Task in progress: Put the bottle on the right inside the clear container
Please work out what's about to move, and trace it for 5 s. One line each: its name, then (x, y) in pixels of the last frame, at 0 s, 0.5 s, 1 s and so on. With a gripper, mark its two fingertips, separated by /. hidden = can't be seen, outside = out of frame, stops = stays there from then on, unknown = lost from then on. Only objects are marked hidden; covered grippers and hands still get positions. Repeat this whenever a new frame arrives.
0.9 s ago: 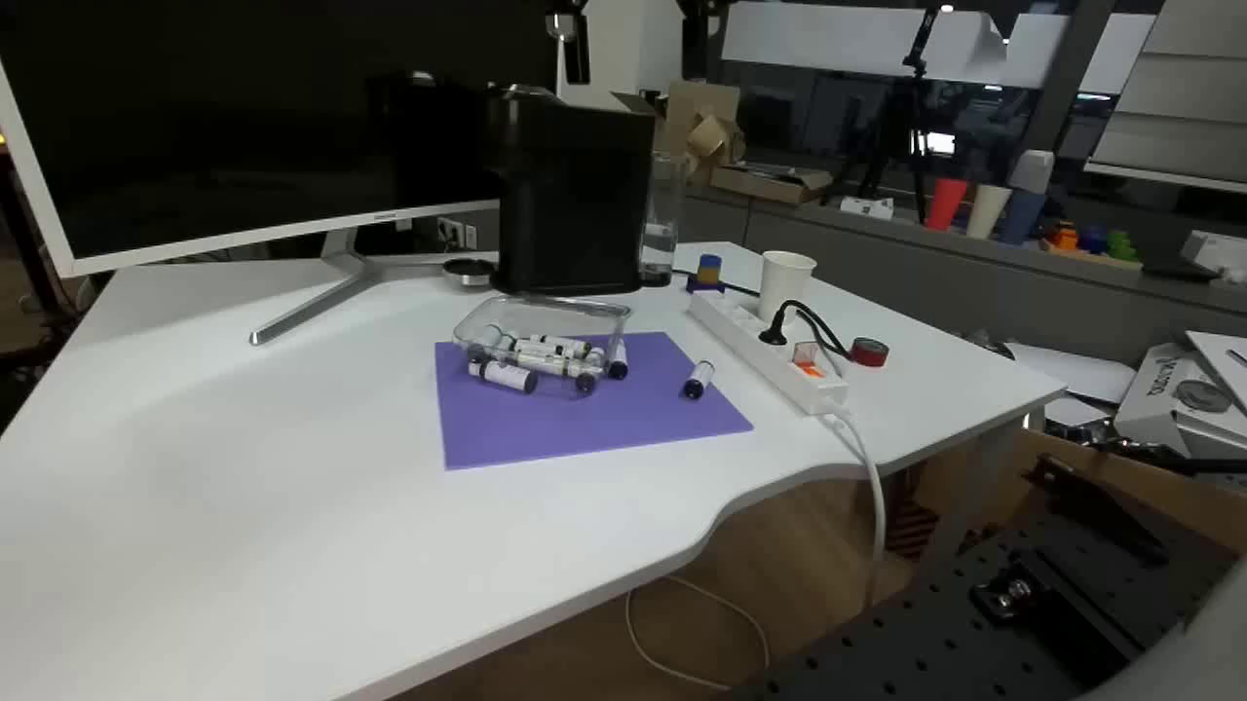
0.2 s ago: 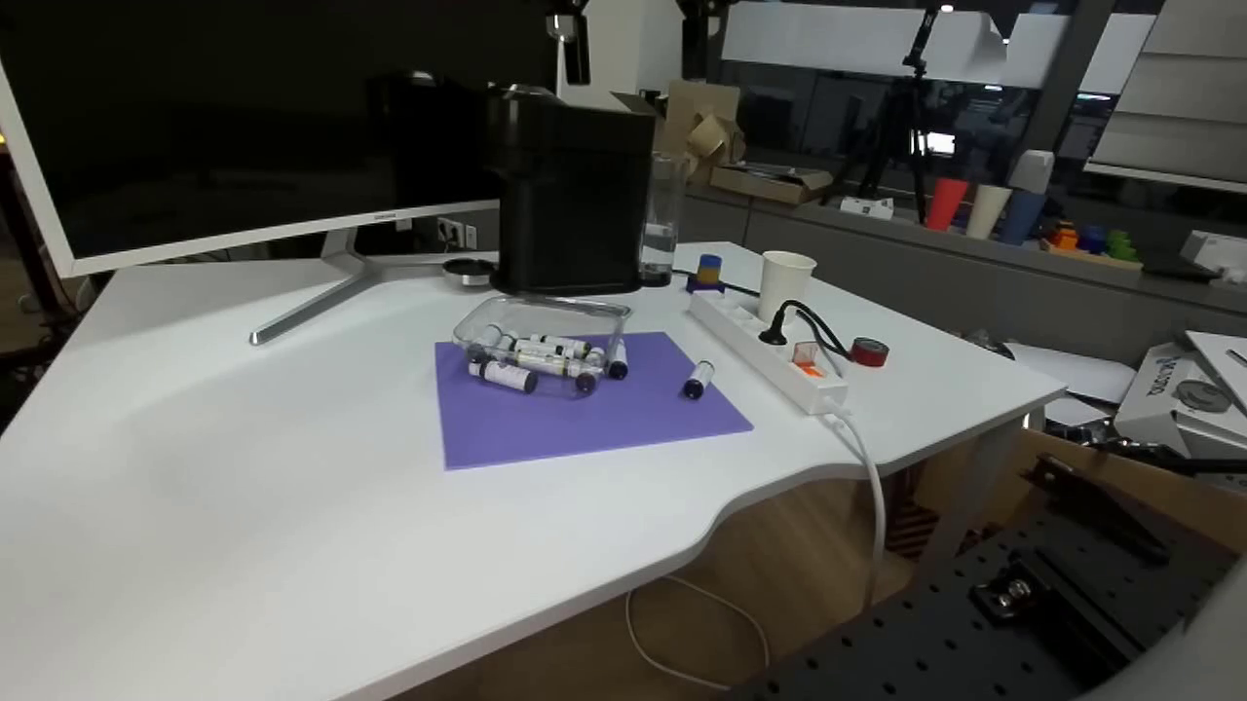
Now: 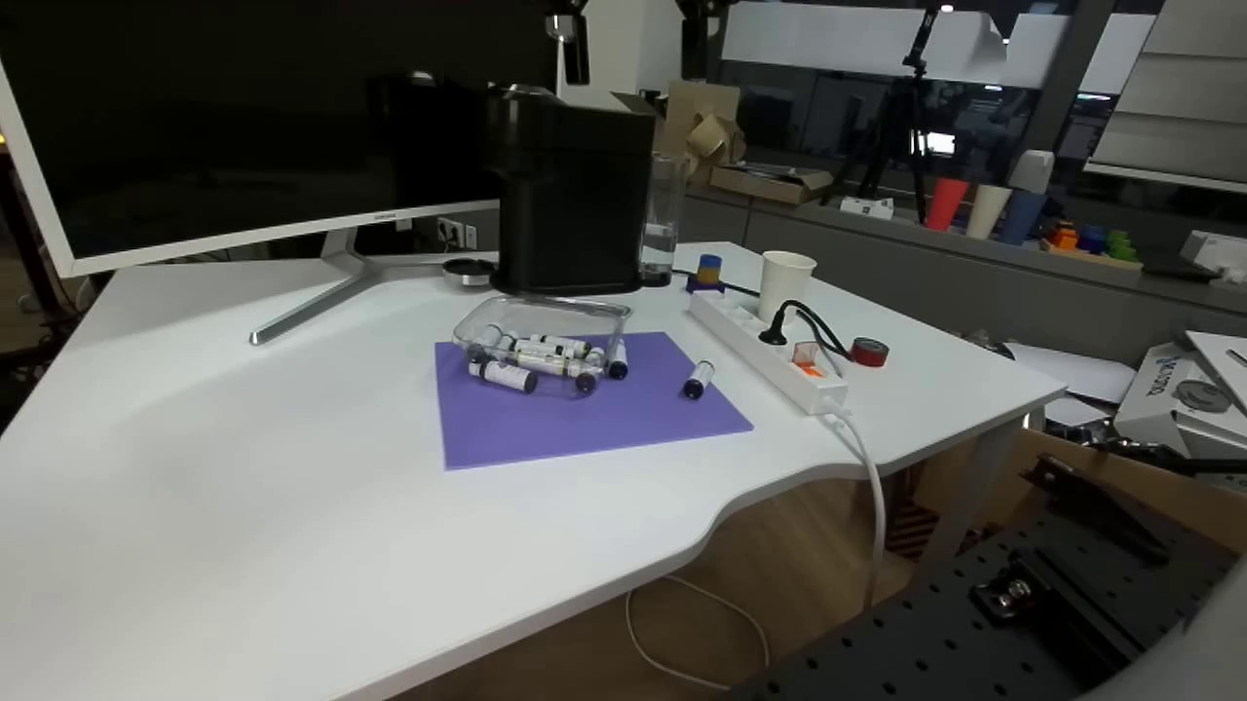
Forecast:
small white bottle with dark cap: (698, 380) (698, 380) (698, 380) (698, 380) (698, 380) (698, 380) (698, 380) (701, 379) (688, 340) (644, 286) (612, 293)
gripper: (687, 76)/(584, 81) (728, 144)/(635, 138) (757, 254)/(678, 235) (753, 303)/(677, 284) (763, 342)/(688, 322) (765, 369)/(694, 351) (746, 379)/(686, 363) (720, 380)/(695, 373) (703, 344)/(684, 339) (654, 275)/(635, 272) (612, 262)/(591, 260)

